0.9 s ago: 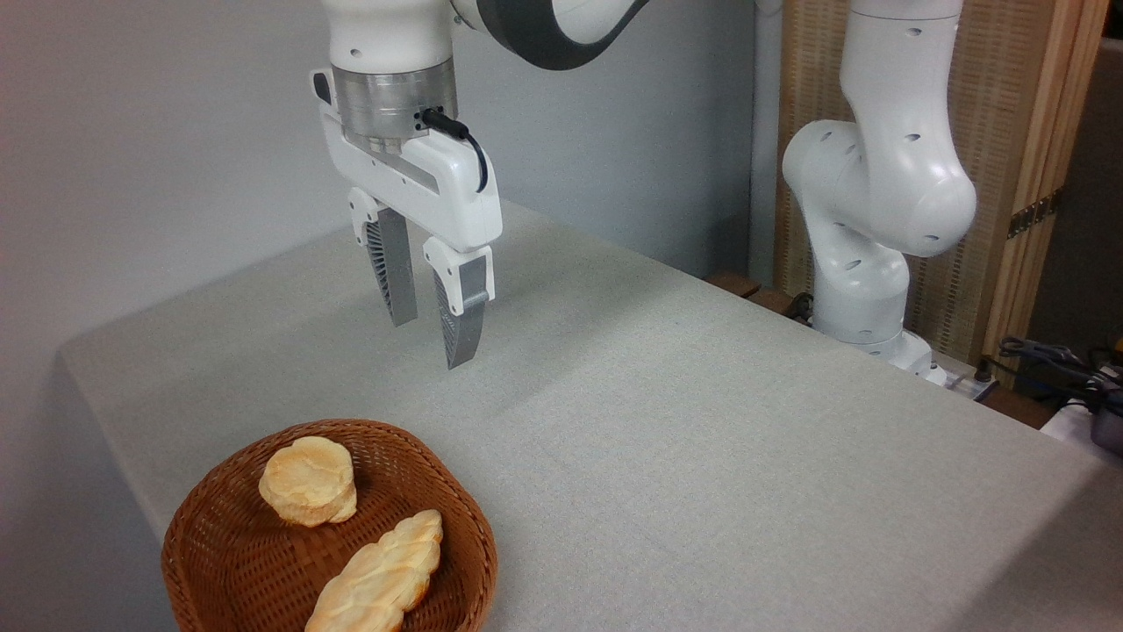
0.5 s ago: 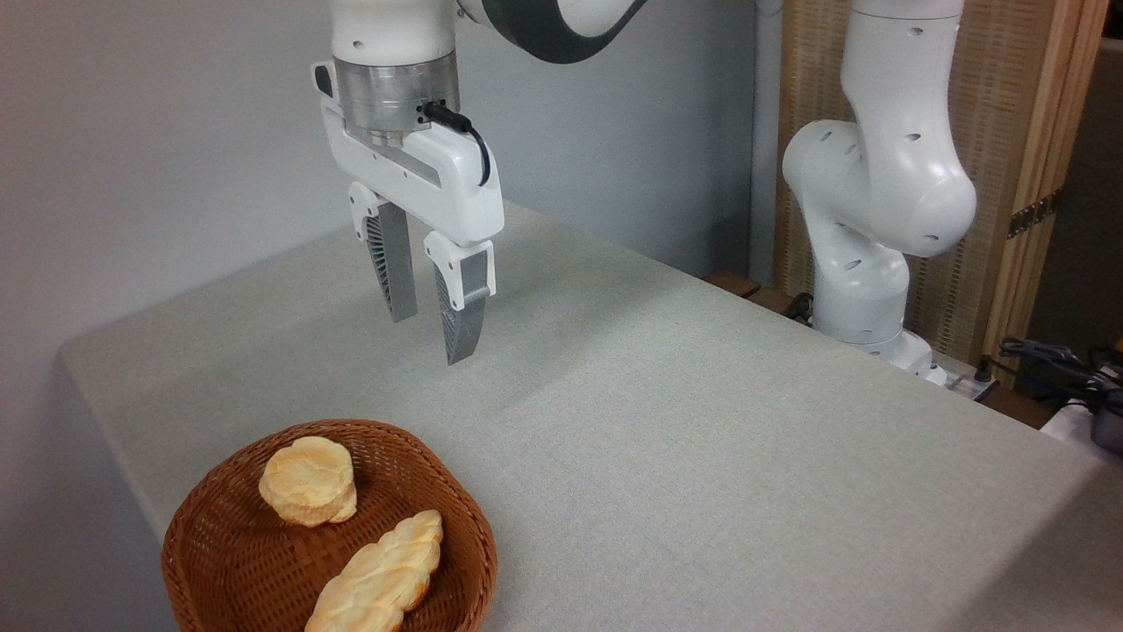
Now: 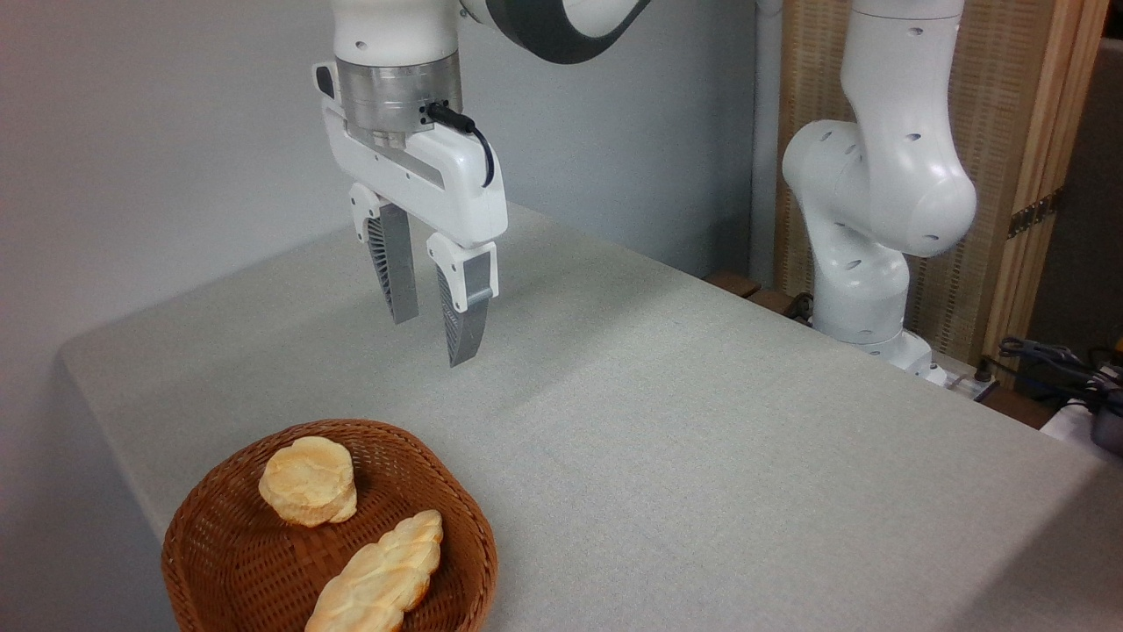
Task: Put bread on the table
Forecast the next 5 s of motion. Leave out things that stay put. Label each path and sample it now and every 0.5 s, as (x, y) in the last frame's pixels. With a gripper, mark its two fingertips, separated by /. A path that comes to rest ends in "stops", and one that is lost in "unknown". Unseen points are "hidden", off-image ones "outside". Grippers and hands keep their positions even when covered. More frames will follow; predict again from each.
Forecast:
round bread roll: (309, 481) (309, 481) (309, 481) (307, 480) (302, 478) (303, 482) (300, 486) (330, 439) (387, 400) (462, 393) (481, 413)
white gripper with gray fingers: (407, 320)/(463, 362) (402, 321)/(458, 362) (329, 360)/(383, 411) (304, 429)/(354, 480) (294, 453)/(338, 498) (299, 462)/(332, 496) (297, 463)/(323, 493) (328, 415)/(352, 438) (387, 377)/(408, 395) (453, 368)/(479, 390) (437, 363)/(484, 403)

